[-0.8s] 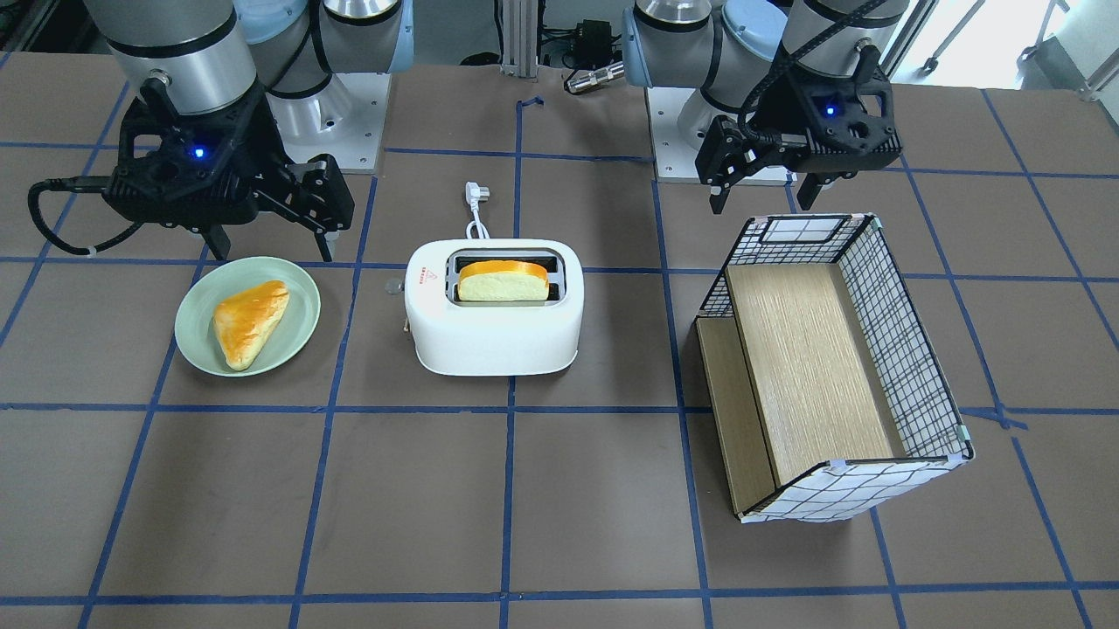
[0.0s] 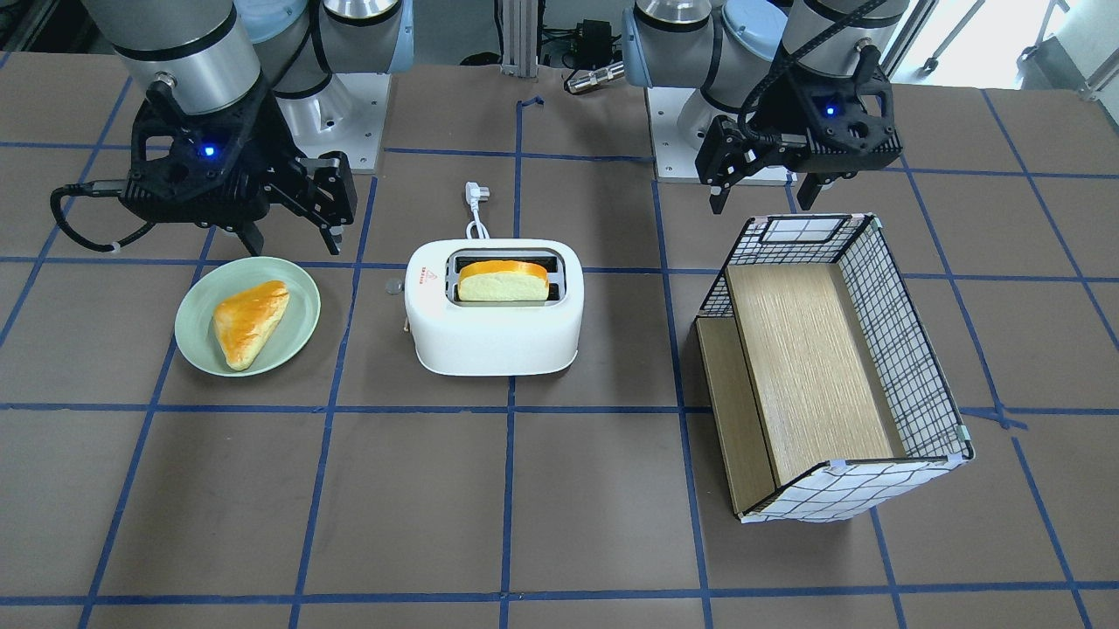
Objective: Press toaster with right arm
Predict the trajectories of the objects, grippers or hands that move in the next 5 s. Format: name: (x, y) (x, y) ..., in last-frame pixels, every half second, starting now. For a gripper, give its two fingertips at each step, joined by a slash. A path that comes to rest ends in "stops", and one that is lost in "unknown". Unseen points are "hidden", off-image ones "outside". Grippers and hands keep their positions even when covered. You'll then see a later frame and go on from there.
robot's right gripper: (338, 251)/(261, 252) (309, 244)/(305, 244) (349, 256)/(349, 256) (377, 275)/(377, 275) (392, 282)/(392, 282) (396, 287)/(396, 287) (398, 298)/(398, 298) (400, 303)/(400, 303) (400, 304)/(400, 304) (389, 301)/(389, 301) (370, 282)/(370, 282)

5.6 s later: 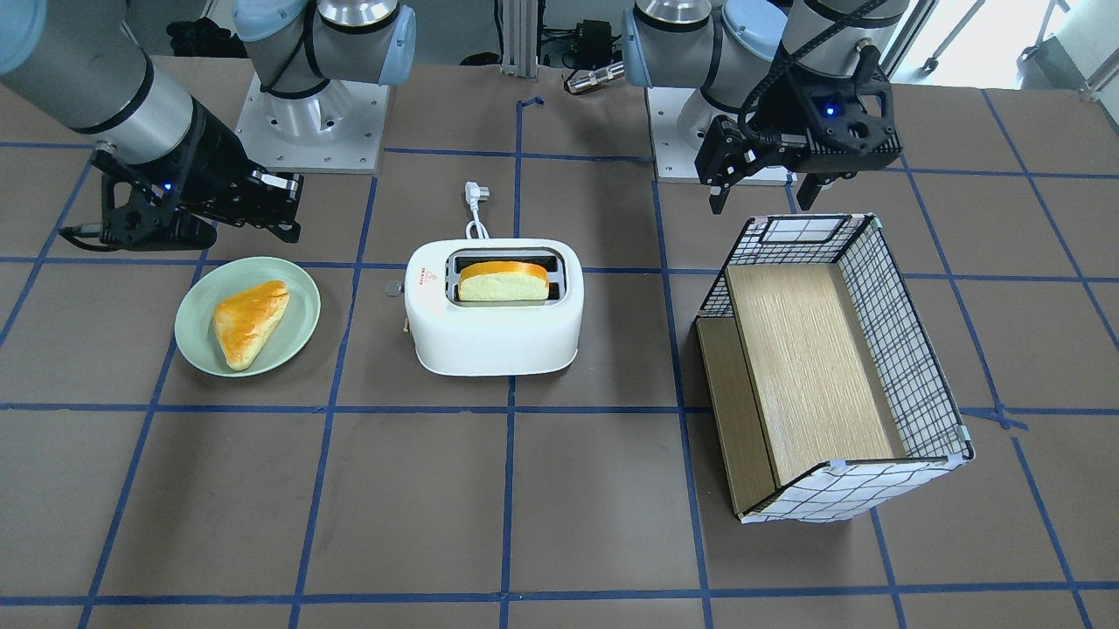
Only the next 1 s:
robot's right gripper: (298, 238)/(298, 238) (269, 231)/(269, 231) (280, 264)/(223, 260)

